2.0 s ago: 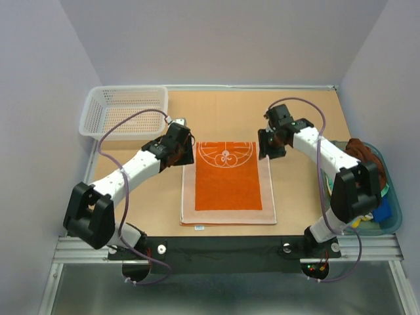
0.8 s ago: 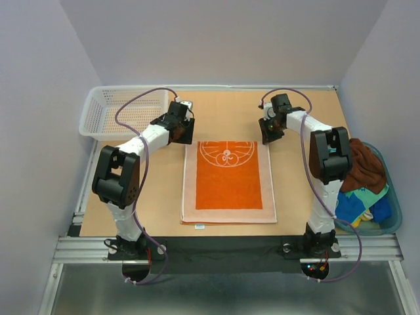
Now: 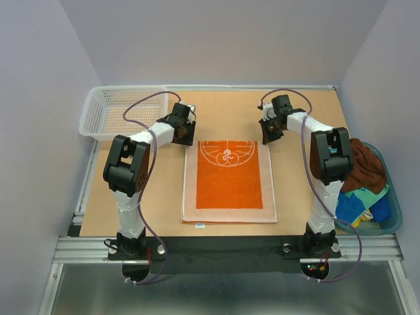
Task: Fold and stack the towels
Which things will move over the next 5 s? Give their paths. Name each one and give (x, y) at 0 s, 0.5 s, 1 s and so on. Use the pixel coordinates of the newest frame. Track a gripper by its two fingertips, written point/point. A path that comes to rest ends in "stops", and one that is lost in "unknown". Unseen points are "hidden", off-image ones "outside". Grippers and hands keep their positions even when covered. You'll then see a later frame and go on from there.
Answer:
orange patterned towel: (228, 182) (228, 182) (228, 182) (228, 182) (228, 182) (228, 182) (228, 177) (227, 167) (226, 164) (226, 172) (225, 176)
robot's left gripper: (182, 142)/(190, 143) (181, 142)/(189, 143) (184, 127)/(192, 129) (186, 139)/(193, 141) (186, 140)/(193, 142) (190, 142)/(192, 143) (191, 141)/(191, 141) (190, 123)/(190, 123) (187, 126)/(187, 126) (183, 144)/(183, 144) (183, 163)/(183, 163)
robot's right gripper: (264, 143)/(264, 143) (264, 143)/(264, 143) (264, 143)/(264, 143) (264, 143)/(264, 143) (265, 143)/(265, 143) (265, 143)/(265, 143) (266, 142)/(266, 142) (267, 127)/(267, 127) (271, 124)/(271, 124) (270, 145)/(270, 145) (270, 156)/(270, 156)

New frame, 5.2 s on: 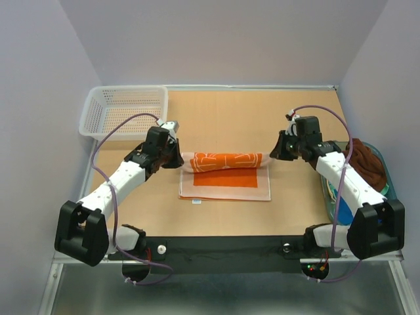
orange patterned towel: (225, 177) (225, 177) (226, 175) (227, 169) (228, 166) (228, 166) (228, 167) (228, 167) stops
robot's left gripper: (182, 162)/(182, 162) (182, 174)/(182, 174) (184, 177)/(184, 177) (188, 168)/(188, 168) (185, 158)/(185, 158) (184, 155)/(184, 155) (187, 169)/(187, 169) (178, 158)/(191, 156) (194, 178)/(200, 178) (191, 183)/(193, 183) (189, 184)/(192, 183)
robot's right gripper: (271, 155)/(271, 155) (269, 173)/(269, 173) (266, 176)/(266, 176) (268, 163)/(268, 163) (272, 151)/(272, 151) (274, 152)/(274, 152) (273, 165)/(273, 165) (269, 153)/(277, 155) (259, 171)/(265, 173) (264, 182)/(270, 184) (268, 181)/(274, 183)

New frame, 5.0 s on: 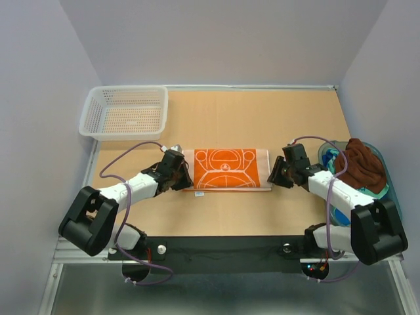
robot's left gripper: (189, 184)/(192, 183) (190, 184)/(192, 184) (187, 184)/(187, 184) (178, 177)/(184, 175) (180, 183)/(180, 183) (195, 189)/(196, 189) (155, 173)/(172, 163) (141, 166)/(159, 158) (142, 165)/(160, 157) (151, 170)/(167, 162) (175, 184)/(189, 175)
robot's right gripper: (268, 180)/(274, 182) (270, 183)/(270, 183) (269, 182)/(269, 182) (264, 174)/(268, 175) (260, 185)/(262, 185) (277, 165)/(280, 166) (217, 176)/(231, 167) (194, 198)/(201, 188) (194, 203)/(200, 193) (198, 195)/(198, 195) (196, 191)/(196, 191)

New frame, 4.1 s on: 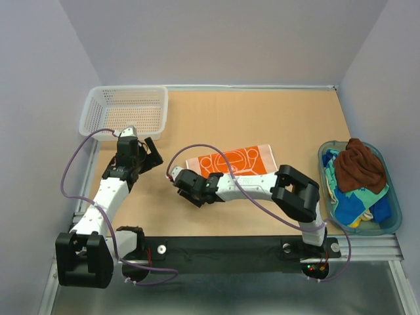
orange patterned towel: (232, 171) (233, 171) (233, 171) (234, 172) (234, 172) (229, 172) (205, 144) (180, 119) (168, 109) (160, 107) (154, 106)
robot's left gripper: (143, 165)/(160, 158) (156, 174)/(172, 166) (179, 185)/(192, 176) (187, 182)/(198, 170) (194, 177)/(201, 169) (194, 171)/(194, 171) (184, 130)/(184, 130) (152, 98)/(152, 98) (138, 89)/(138, 89) (127, 91)/(127, 91) (117, 89)/(117, 89)
robot's right gripper: (196, 200)/(199, 195) (198, 195)/(198, 195) (197, 193)/(197, 193) (196, 189)/(196, 189) (196, 188)/(196, 188) (194, 191)/(205, 182) (208, 193)/(225, 181) (210, 210)/(225, 197) (206, 210)/(221, 197) (206, 207)/(223, 194) (211, 200)/(229, 188)

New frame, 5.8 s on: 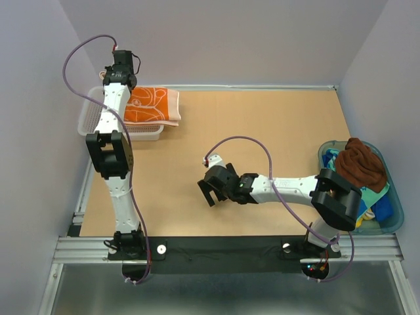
orange patterned towel: (144, 104) (140, 107) (132, 113) (131, 114) (123, 116) (123, 116) (130, 114) stops
white plastic basket: (123, 112) (123, 112) (123, 112) (123, 112) (123, 112) (123, 112) (129, 111) (133, 110) stops
robot's left gripper: (107, 94)/(107, 94) (110, 100)/(110, 100) (111, 99)/(111, 99) (110, 105)/(114, 106) (98, 104)/(111, 105) (125, 97)/(132, 96) (146, 117)/(152, 116) (148, 111)/(159, 107) (124, 110)/(142, 105) (148, 145)/(166, 145) (156, 147)/(173, 148)
robot's right gripper: (209, 196)/(227, 184) (210, 197)/(227, 185) (210, 197)/(228, 185) (210, 197)/(228, 185) (211, 198)/(229, 186) (211, 195)/(229, 184) (211, 194)/(230, 183) (214, 186)/(233, 175) (273, 130)/(296, 132) (346, 132)/(364, 148) (353, 160)/(357, 165)

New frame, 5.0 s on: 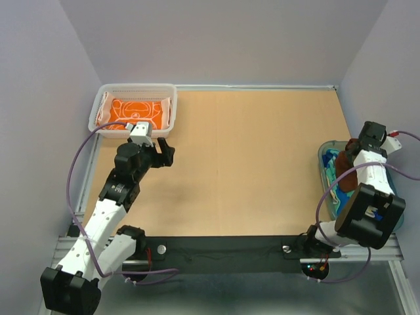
brown towel: (359, 167) (354, 143) (262, 107) (214, 174) (213, 175) (215, 177) (221, 183) (228, 189) (231, 198) stops
robot's left gripper: (156, 147)/(174, 148) (156, 147)/(174, 148) (153, 145)/(171, 146) (159, 146)/(176, 148) (178, 163)/(193, 161) (179, 163)/(192, 161) (187, 167)/(199, 167) (194, 186)/(199, 186) (194, 198)/(206, 198) (197, 181)/(208, 180) (201, 182)/(208, 182)
robot's right gripper: (354, 161)/(356, 164) (352, 119)/(352, 119) (263, 90)/(263, 90) (228, 187)/(240, 180) (233, 172)/(243, 168) (228, 167)/(236, 164) (243, 173)/(243, 173) (258, 189)/(258, 189) (255, 166)/(261, 166) (239, 151)/(245, 149) (239, 152)/(241, 152)

